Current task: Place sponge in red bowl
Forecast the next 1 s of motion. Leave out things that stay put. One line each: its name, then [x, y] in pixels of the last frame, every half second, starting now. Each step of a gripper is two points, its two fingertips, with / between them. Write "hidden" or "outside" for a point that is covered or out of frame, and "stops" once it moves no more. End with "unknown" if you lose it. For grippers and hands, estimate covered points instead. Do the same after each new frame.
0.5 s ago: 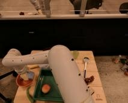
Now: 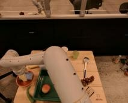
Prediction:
robot's right gripper: [27, 76]/[27, 77] [26, 77]/[26, 78] [27, 75]/[26, 81]

